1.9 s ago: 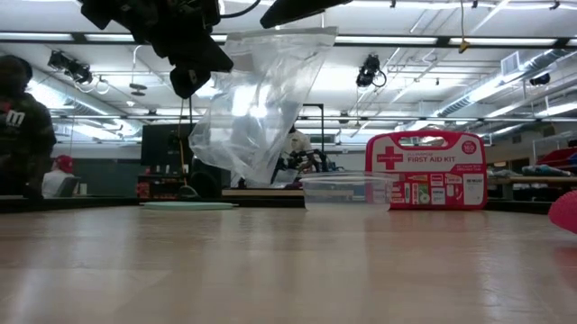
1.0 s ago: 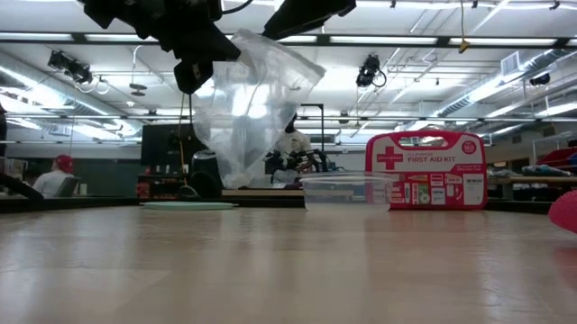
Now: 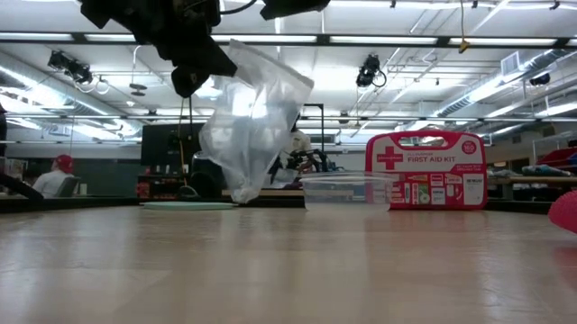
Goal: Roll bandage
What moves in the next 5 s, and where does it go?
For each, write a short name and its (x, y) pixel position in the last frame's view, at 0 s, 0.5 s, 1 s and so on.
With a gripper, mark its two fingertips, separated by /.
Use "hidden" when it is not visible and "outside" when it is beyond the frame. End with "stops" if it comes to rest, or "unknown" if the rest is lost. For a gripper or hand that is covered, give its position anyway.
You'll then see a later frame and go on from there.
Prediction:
clear plastic zip bag: (254, 115) (266, 108) (268, 106) (270, 105) (269, 106) (267, 108) (265, 108) (263, 106) (262, 103) (255, 96) (255, 91)
robot's left gripper: (236, 72)/(236, 72) (244, 64)/(244, 64) (246, 62)/(246, 62) (247, 62)/(247, 62) (247, 60)/(247, 60) (244, 65)/(244, 65) (244, 64)/(244, 64) (246, 62)/(246, 62) (248, 57)/(248, 57) (252, 47)/(252, 47) (256, 47)/(256, 47)
robot's right gripper: (264, 3)/(263, 18) (261, 17)/(262, 35) (261, 25)/(264, 41) (260, 17)/(262, 36) (262, 27)/(264, 43) (262, 23)/(265, 39) (259, 17)/(262, 35) (261, 16)/(262, 33) (262, 25)/(264, 41) (262, 31)/(265, 43) (257, 27)/(264, 42)

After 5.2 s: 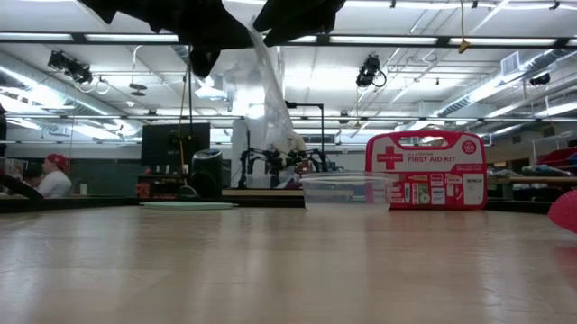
clear plastic zip bag: (256, 89) (261, 86) (273, 94) (261, 105) (264, 103) (266, 97) (266, 91) (264, 84) (263, 78) (260, 75) (257, 72)
robot's left gripper: (259, 42)/(259, 42) (263, 33)/(263, 33) (259, 46)/(259, 46) (252, 60)/(252, 60) (253, 59)/(253, 59) (255, 55)/(255, 55) (260, 43)/(260, 43) (262, 37)/(262, 37) stops
robot's right gripper: (257, 30)/(266, 44) (261, 43)/(273, 55) (275, 49)/(285, 58) (267, 36)/(280, 49) (265, 39)/(279, 52) (265, 39)/(279, 52) (268, 42)/(281, 54) (265, 37)/(279, 50) (269, 38)/(285, 47) (266, 32)/(283, 41) (262, 52)/(279, 57)

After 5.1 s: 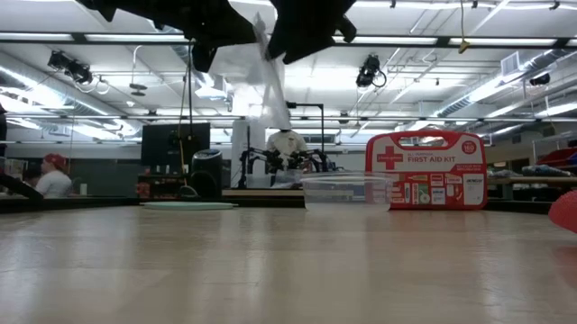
clear plastic zip bag: (257, 72) (261, 77) (255, 68) (286, 96) (318, 124) (328, 140) (325, 149) (327, 144) (331, 141) (318, 141) (305, 141)
robot's left gripper: (264, 37)/(264, 37) (262, 41)/(262, 41) (264, 31)/(264, 31) (266, 30)/(266, 30) (275, 71)/(275, 71) (314, 90)/(314, 90) (315, 92)/(315, 92) (314, 84)/(314, 84) (311, 83)/(311, 83) stops
robot's right gripper: (266, 57)/(282, 61) (267, 48)/(283, 50) (270, 69)/(285, 70) (263, 63)/(277, 65) (295, 82)/(303, 92) (335, 112)/(344, 120) (364, 129)/(372, 136) (376, 124)/(381, 133) (390, 121)/(393, 131) (332, 122)/(340, 125) (308, 102)/(315, 113)

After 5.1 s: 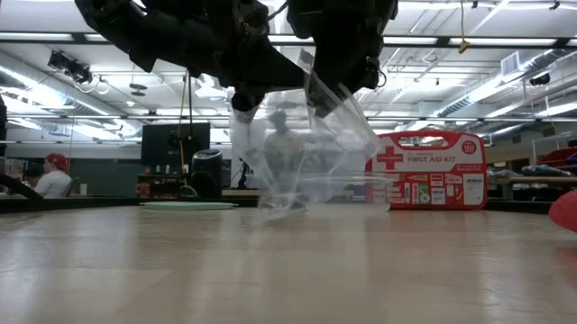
clear plastic zip bag: (302, 141) (308, 142) (313, 143) (319, 144) (322, 143) (308, 134) (299, 128) (302, 126) (305, 125) (305, 122) (303, 119)
robot's left gripper: (312, 80)/(312, 80) (310, 81)/(310, 81) (309, 84)/(309, 84) (307, 87)/(307, 87) (308, 84)/(308, 84) (310, 71)/(310, 71) (312, 65)/(312, 65) (313, 60)/(313, 60) (314, 58)/(314, 58) (315, 54)/(315, 54) (316, 51)/(316, 51)
robot's right gripper: (312, 105)/(319, 116) (332, 114)/(334, 120) (345, 82)/(347, 89) (353, 25)/(352, 41) (359, 77)/(361, 86) (333, 64)/(334, 74) (318, 88)/(323, 94) (323, 79)/(324, 92) (303, 69)/(304, 74) (303, 111)/(304, 112) (297, 103)/(301, 101)

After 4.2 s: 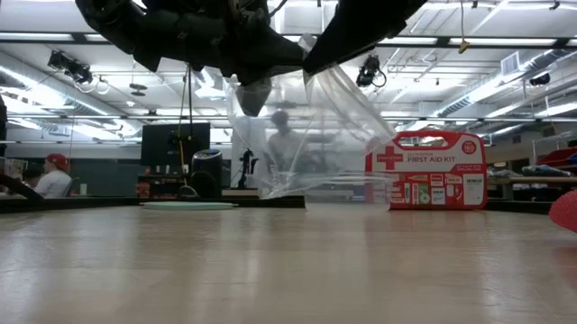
clear plastic zip bag: (307, 124) (304, 121) (302, 118) (300, 114) (331, 125) (345, 122) (347, 121) (348, 121) (314, 122) (323, 123) (367, 127)
robot's left gripper: (314, 58)/(314, 58) (316, 51)/(316, 51) (316, 52)/(316, 52) (315, 54)/(315, 54) (307, 66)/(307, 66) (307, 65)/(307, 65) (308, 64)/(308, 64) (309, 64)/(309, 64) (312, 57)/(312, 57) (310, 58)/(309, 56) (313, 78)/(309, 60)
robot's right gripper: (304, 71)/(305, 74) (310, 124)/(312, 122) (307, 114)/(312, 113) (349, 152)/(352, 152) (379, 71)/(376, 80) (363, 39)/(361, 54) outside/(347, 8) (344, 69)/(346, 75) (331, 99)/(333, 100) (356, 84)/(356, 84) (391, 80)/(391, 80)

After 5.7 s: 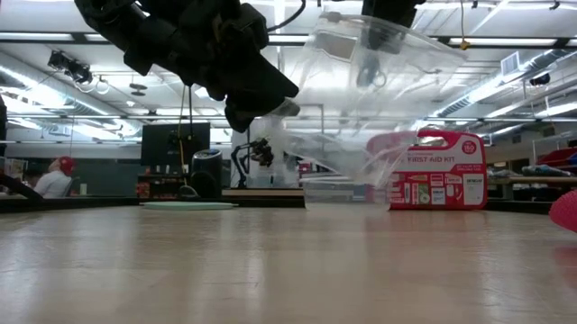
clear plastic zip bag: (365, 101) (369, 98) (373, 94) (383, 84) (377, 92) (368, 107) (352, 102) (335, 86) (333, 95) stops
robot's left gripper: (299, 111)/(297, 93) (297, 102)/(297, 102) (323, 68)/(323, 68) (333, 86)/(333, 86) (323, 88)/(323, 88) (317, 86)/(317, 86) (279, 90)/(279, 90) (251, 56)/(251, 56) stops
robot's right gripper: (372, 46)/(372, 46) (364, 46)/(364, 47) (358, 44)/(358, 47) (375, 17)/(373, 26) outside/(354, 9) (362, 8)/(357, 17) (397, 16)/(370, 35) (378, 1)/(346, 25) (384, 2)/(353, 32) (380, 20)/(357, 46) (381, 26)/(356, 55)

